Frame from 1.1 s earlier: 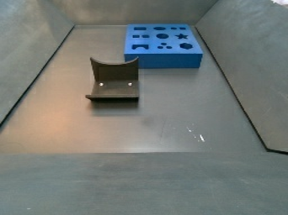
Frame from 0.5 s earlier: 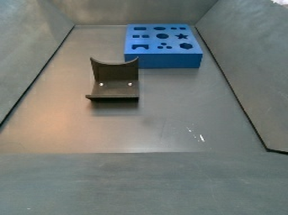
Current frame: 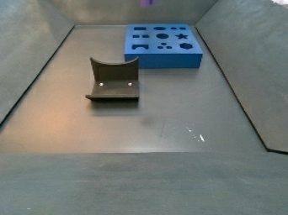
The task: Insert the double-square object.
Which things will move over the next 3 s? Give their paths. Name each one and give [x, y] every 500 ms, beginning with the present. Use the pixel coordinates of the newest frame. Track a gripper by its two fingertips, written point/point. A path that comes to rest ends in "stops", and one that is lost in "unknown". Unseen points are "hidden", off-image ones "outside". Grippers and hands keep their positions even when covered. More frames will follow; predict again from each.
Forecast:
purple double-square peg: [148, 2] [143, 7] [142, 16] [142, 20] [146, 21] [140, 21] [144, 23]
robot gripper: outside [141, 1]/[141, 0] [137, 14]/[137, 12] [136, 20]/[136, 17] [140, 20]/[141, 17] [134, 21]/[135, 18] [139, 24]/[140, 21]

